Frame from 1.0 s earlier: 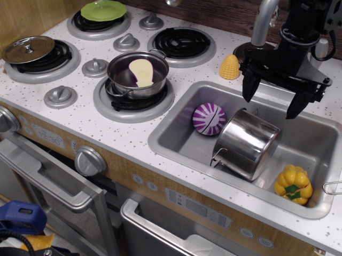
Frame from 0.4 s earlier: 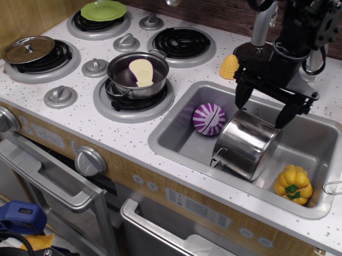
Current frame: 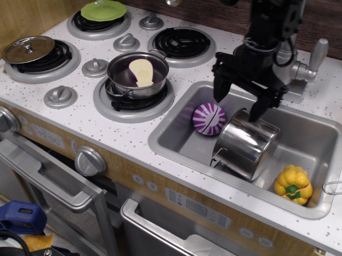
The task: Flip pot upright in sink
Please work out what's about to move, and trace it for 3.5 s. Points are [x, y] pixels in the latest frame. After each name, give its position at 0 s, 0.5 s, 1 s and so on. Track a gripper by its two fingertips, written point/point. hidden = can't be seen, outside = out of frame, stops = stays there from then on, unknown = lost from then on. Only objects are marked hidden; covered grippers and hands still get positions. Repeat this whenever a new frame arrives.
tall steel pot: [246, 145] [246, 145] [246, 145] [247, 145] [247, 146] [245, 145] [234, 142] [215, 136]
black gripper: [217, 102]/[251, 122] [212, 108]/[245, 122] [207, 114]/[238, 121] [221, 121]/[251, 123] [234, 126]/[261, 125] [251, 125]/[260, 125] [254, 127]/[259, 130] [237, 127]/[242, 131]

